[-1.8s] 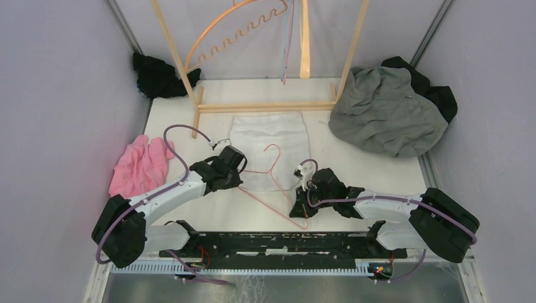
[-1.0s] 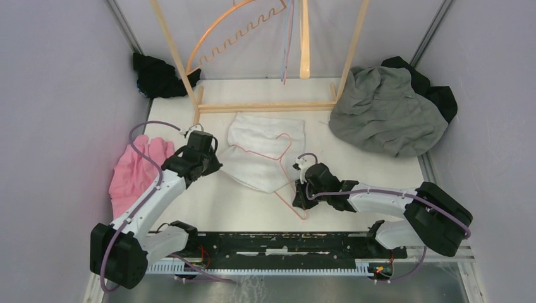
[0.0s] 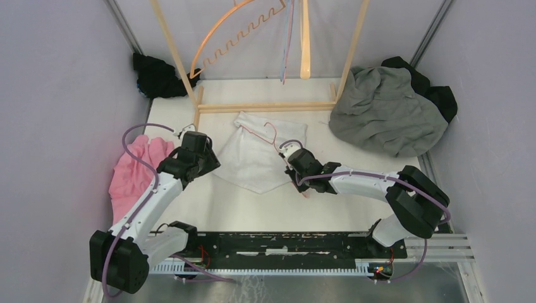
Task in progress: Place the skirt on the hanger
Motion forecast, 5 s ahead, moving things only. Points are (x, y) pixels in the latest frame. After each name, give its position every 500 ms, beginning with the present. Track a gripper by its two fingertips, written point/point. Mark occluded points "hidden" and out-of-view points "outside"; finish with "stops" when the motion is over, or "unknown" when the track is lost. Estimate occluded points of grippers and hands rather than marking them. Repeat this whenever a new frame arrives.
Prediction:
pink wire hanger: (272, 154) (267, 159) (261, 163) (255, 169) (249, 165) (247, 163) (248, 163) (250, 160) stops
robot's left gripper: (208, 167)/(218, 162) (234, 177)/(243, 174) (241, 181)/(248, 179) (223, 184)/(230, 181) (225, 180)/(233, 177) (241, 189)/(255, 187) (251, 192)/(266, 193) (257, 190)/(261, 190) (251, 194)/(263, 195) (253, 196)/(263, 198) (246, 198)/(248, 198)
robot's right gripper: (297, 183)/(297, 183) (294, 185)/(294, 185) (289, 187)/(289, 187) (283, 193)/(283, 193) (276, 186)/(276, 186) stops

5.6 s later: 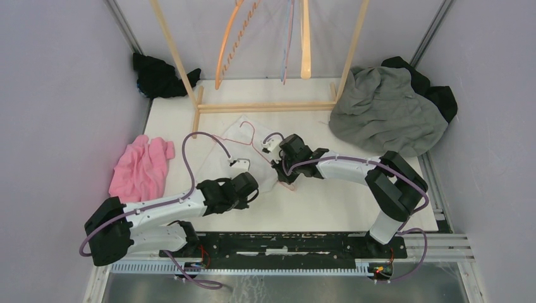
pink wire hanger: (252, 154) (251, 151) (250, 149) (249, 166) (246, 171) (247, 171) (248, 172) (249, 171) (251, 169) (254, 166) (255, 167)
robot's left gripper: (242, 199)/(244, 199) (241, 199)/(243, 199) (241, 200)/(243, 200) (242, 201)/(244, 201) (241, 201)/(246, 202) (236, 204)/(247, 205) (238, 194)/(248, 194) (236, 194)/(245, 193) (230, 190)/(240, 189) (225, 186)/(237, 185) (223, 168)/(244, 165)
robot's right gripper: (280, 179)/(280, 179) (282, 172)/(282, 172) (278, 172)/(279, 172) (273, 175)/(275, 172) (262, 189)/(264, 185) (254, 183)/(256, 180) (257, 187)/(258, 184) (257, 187)/(257, 187) (258, 180)/(258, 180) (262, 173)/(262, 173) (258, 174)/(258, 174)

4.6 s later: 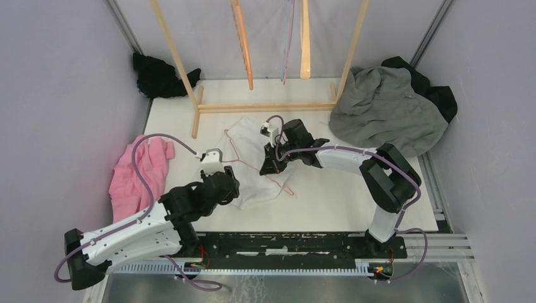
pink wire hanger: (255, 165) (255, 167) (257, 167) (259, 166) (259, 165) (259, 165) (258, 164) (256, 164) (254, 163) (254, 158) (251, 143)
robot's left gripper: (225, 183)/(238, 181) (224, 165)/(245, 160) (226, 159)/(244, 154) (241, 151)/(242, 151) (243, 151)/(244, 151) (244, 150)/(245, 150) (243, 151)/(245, 150) (237, 151)/(245, 149) (227, 148)/(243, 144) (214, 141)/(232, 134) (210, 143)/(228, 136)
robot's right gripper: (260, 173)/(260, 173) (258, 175)/(258, 175) (259, 175)/(259, 175) (260, 173)/(260, 173) (258, 177)/(261, 173) (265, 173)/(268, 170) (264, 171)/(264, 171) (260, 175)/(260, 175) (260, 173)/(260, 173) (263, 167)/(263, 167) (265, 150)/(265, 150)

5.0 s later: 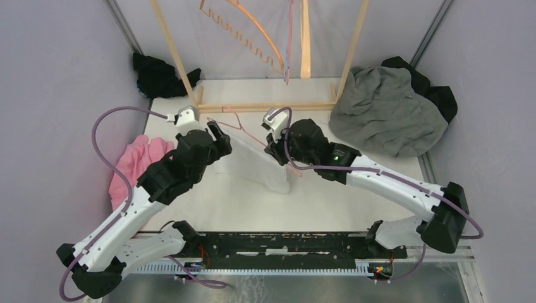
white skirt: (252, 161) (270, 162) (310, 162) (335, 156) (340, 122) (344, 80) (332, 60) (328, 47) (324, 46) stops
pink wire hanger: (251, 141) (270, 136) (314, 134) (341, 123) (346, 84) (351, 40) (346, 22) (339, 15) (335, 14) (334, 18) (330, 21)
robot's left gripper: (209, 143)/(228, 136) (205, 143)/(223, 136) (205, 143)/(224, 136) (221, 147)/(245, 142) (225, 151)/(249, 148) (223, 153)/(247, 149) (223, 155)/(247, 151) (223, 155)/(247, 151) (223, 157)/(247, 154) stops
robot's right gripper: (266, 148)/(266, 148) (283, 141)/(283, 141) (327, 142)/(327, 142) (353, 132)/(353, 132) (345, 91)/(345, 91) (354, 52)/(354, 52) (352, 30)/(352, 30) (343, 22)/(343, 22) (338, 26)/(338, 26) (332, 36)/(341, 37) (342, 51)/(362, 53)

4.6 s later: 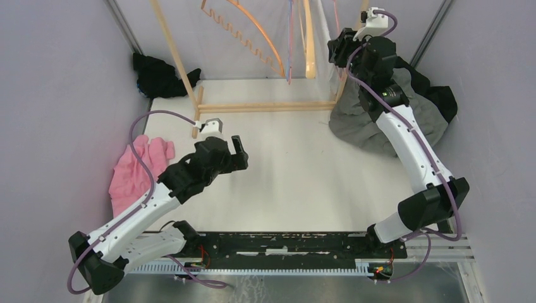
grey pleated skirt: (386, 113) (386, 113) (386, 113) (386, 113) (386, 113) (386, 113) (386, 113) (385, 112) (381, 121) (369, 147) (346, 165)
robot's left gripper: (222, 158)/(246, 155) (223, 161)/(246, 157) (236, 163)/(258, 161) (243, 167)/(264, 166) (245, 170)/(265, 169) (246, 171)/(267, 170) (245, 172)/(266, 171) (244, 173)/(265, 173) (243, 172)/(263, 171) stops
robot's right gripper: (331, 41)/(342, 41) (351, 59)/(372, 61) (362, 105)/(381, 109) (384, 104)/(395, 115) (380, 77)/(389, 88) (374, 79)/(383, 89) (369, 81)/(370, 82) (387, 58)/(387, 58) (390, 72)/(390, 72) (357, 128)/(357, 128) (296, 161)/(296, 161)

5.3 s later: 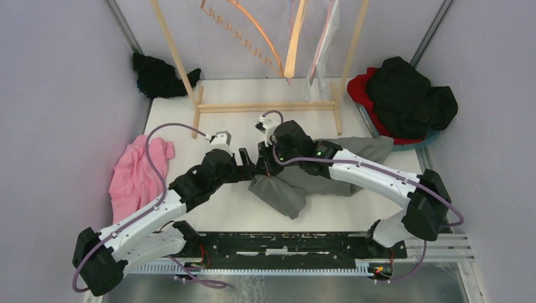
grey pleated skirt: (318, 174) (298, 178) (296, 178) (296, 178) (296, 178) (294, 177) (289, 168) (279, 127) (274, 142) (270, 161) (271, 163)
robot's left gripper: (233, 168)/(254, 166) (229, 170)/(251, 168) (240, 155)/(262, 152) (246, 158)/(266, 155) (255, 164)/(261, 163) (260, 163)/(260, 163) (254, 149)/(254, 149) (242, 91)/(242, 91) (236, 131)/(236, 131) (231, 163)/(236, 163) (239, 178)/(247, 176)
robot's right gripper: (256, 171)/(256, 171) (283, 161)/(293, 155) (329, 157)/(343, 156) (330, 160)/(343, 160) (334, 169)/(338, 169) (339, 172)/(339, 172) (334, 157)/(334, 157) (316, 90)/(316, 90) (320, 119)/(320, 119) (319, 174)/(320, 174) (322, 172)/(328, 171)

